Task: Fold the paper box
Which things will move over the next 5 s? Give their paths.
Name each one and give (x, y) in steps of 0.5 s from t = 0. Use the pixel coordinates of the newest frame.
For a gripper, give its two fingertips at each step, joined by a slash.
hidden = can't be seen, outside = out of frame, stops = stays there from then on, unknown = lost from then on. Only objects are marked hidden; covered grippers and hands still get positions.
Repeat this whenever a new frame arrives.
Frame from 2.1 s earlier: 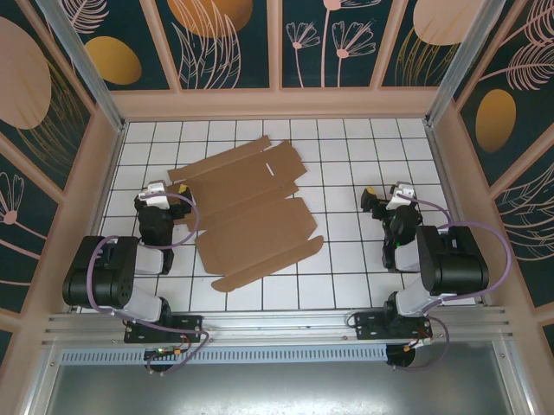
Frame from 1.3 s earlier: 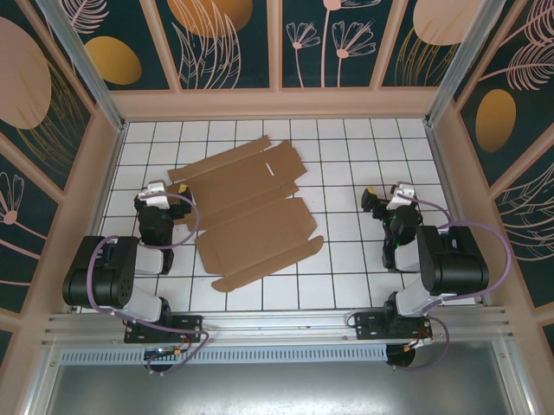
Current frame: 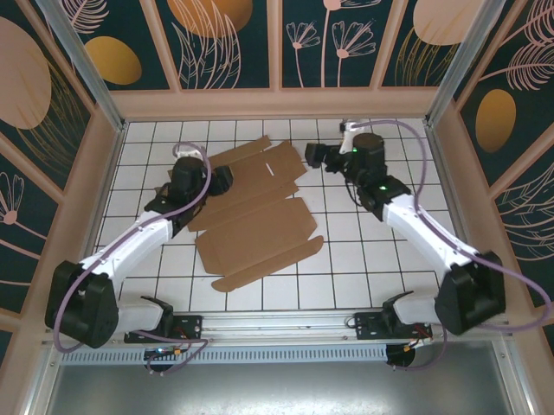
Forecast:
brown cardboard box blank: (247, 210) (247, 210) (247, 209) (253, 203) (259, 195) (259, 195) (261, 194) (263, 194) (264, 194) (267, 193) (269, 192)
robot's left gripper: (206, 175)/(225, 170) (232, 202)/(232, 202) (226, 201)/(226, 200) (239, 177)/(240, 177) (264, 178)/(264, 178) (249, 177)/(249, 177) (242, 195)/(242, 194) (244, 193)/(244, 193) (245, 193)/(246, 193) stops
robot's right gripper: (310, 145)/(339, 145) (291, 178)/(293, 178) (278, 180)/(278, 180) (298, 199)/(298, 199) (281, 239)/(281, 239) (295, 196)/(301, 195) (297, 218)/(303, 217) (315, 172)/(334, 174) (316, 182)/(332, 186) (313, 182)/(321, 187) (310, 185)/(315, 188)

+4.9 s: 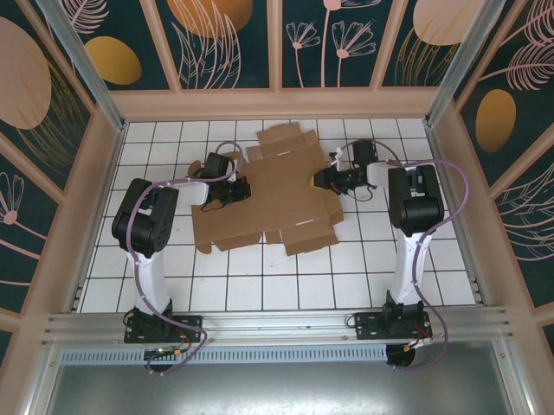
brown cardboard box blank: (267, 193) (276, 189) (283, 185) (284, 187) (275, 194) (277, 193) (284, 189) (290, 190) (273, 201) (264, 214) (261, 223)
robot's left gripper: (249, 193)/(250, 193) (256, 196)/(256, 196) (276, 203)/(276, 203) (254, 203)/(254, 203) (254, 202)/(254, 202) (253, 202)/(254, 202) (253, 202)/(253, 202) (252, 203)/(252, 203) (251, 205)/(252, 205) (246, 188)/(252, 183) (240, 195)/(245, 192)
robot's right gripper: (309, 184)/(315, 187) (314, 178)/(315, 178) (320, 165)/(321, 165) (317, 167)/(318, 167) (273, 184)/(279, 181) (296, 167)/(304, 163) (314, 161)/(314, 161) (323, 165)/(323, 165) (306, 164)/(306, 164) (296, 162)/(297, 162) (295, 156)/(309, 145)

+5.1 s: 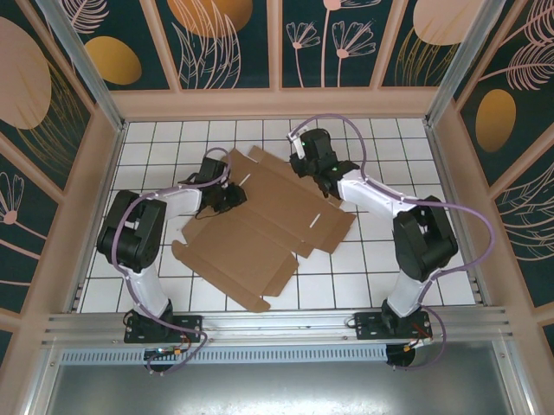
brown cardboard box blank: (261, 225) (265, 227) (270, 225) (274, 223) (277, 221) (277, 221) stops
robot's left gripper: (240, 201)/(244, 199) (244, 207)/(246, 206) (245, 209)/(247, 208) (258, 181)/(262, 179) (276, 176)/(276, 176) (276, 176)/(277, 176) (275, 175)/(275, 175) (273, 174)/(274, 174) (271, 173)/(272, 173) (270, 172)/(275, 170) (264, 190)/(266, 189)
robot's right gripper: (297, 156)/(304, 152) (302, 205)/(302, 205) (293, 183)/(293, 183) (298, 176)/(307, 175) (329, 150)/(342, 153) (323, 162)/(332, 165) (314, 157)/(316, 157) (295, 160)/(301, 159) (310, 150)/(324, 149) (337, 171)/(352, 177) (335, 177)/(345, 184)

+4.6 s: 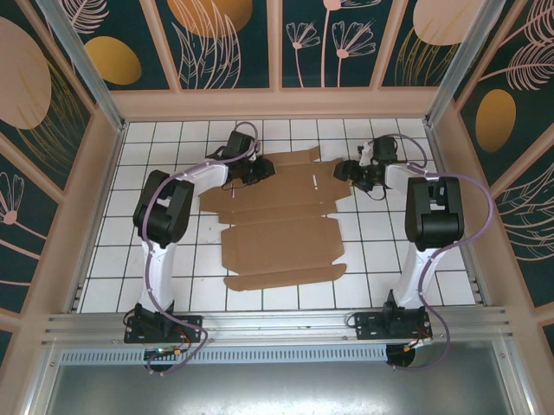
brown cardboard box blank: (279, 217) (279, 217) (277, 217) (276, 218) (276, 217) (277, 217) (276, 216) (275, 215) (272, 215) (266, 217) (266, 216)
robot's left gripper: (268, 174)/(273, 172) (265, 190)/(266, 189) (264, 190)/(265, 189) (264, 188)/(264, 188) (263, 189)/(264, 189) stops
robot's right gripper: (335, 174)/(349, 181) (333, 175)/(341, 183) (324, 180)/(330, 183) (312, 173)/(316, 174) (283, 178)/(290, 177) (310, 175)/(324, 173) (336, 178)/(350, 183) (328, 185)/(329, 186) (306, 174)/(309, 174) (288, 185)/(293, 182) (313, 173)/(318, 172)

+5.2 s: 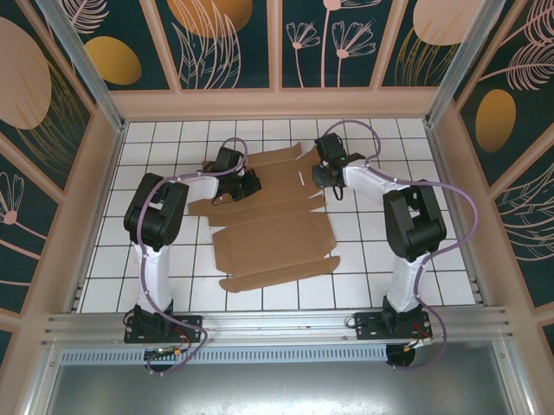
robot's left gripper: (259, 188)/(260, 188) (259, 188)/(260, 188) (259, 188)/(259, 188) (258, 187)/(258, 187) (258, 187)/(261, 185) (253, 208)/(253, 208) (252, 205)/(252, 205) (252, 205)/(252, 205) (253, 198)/(257, 197) (216, 182)/(224, 178) (208, 185)/(222, 177)
robot's right gripper: (322, 178)/(327, 177) (322, 179)/(330, 179) (318, 178)/(318, 178) (320, 181)/(335, 180) (317, 195)/(330, 197) (314, 195)/(327, 198) (307, 196)/(319, 200) (286, 195)/(297, 197) (283, 167)/(300, 165) (259, 183)/(279, 175) (256, 198)/(279, 184)

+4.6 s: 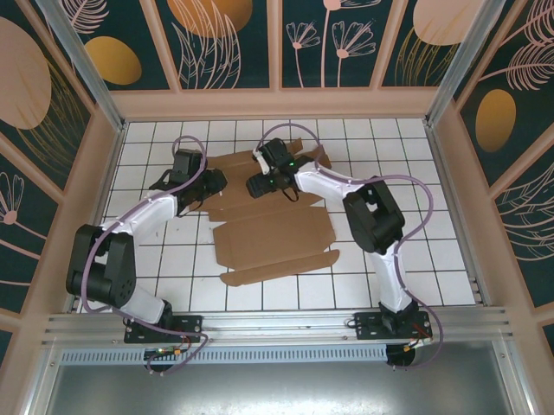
robot's left gripper: (213, 184)/(221, 179) (205, 184)/(219, 176) (201, 163)/(214, 155) (209, 162)/(223, 155) (216, 161)/(228, 155) (228, 162)/(239, 156) (227, 156)/(238, 150) (186, 175)/(199, 168) (201, 184)/(209, 178) (212, 183)/(216, 180) (219, 176)/(219, 176)
robot's right gripper: (254, 187)/(274, 178) (257, 197)/(280, 184) (264, 198)/(287, 190) stops

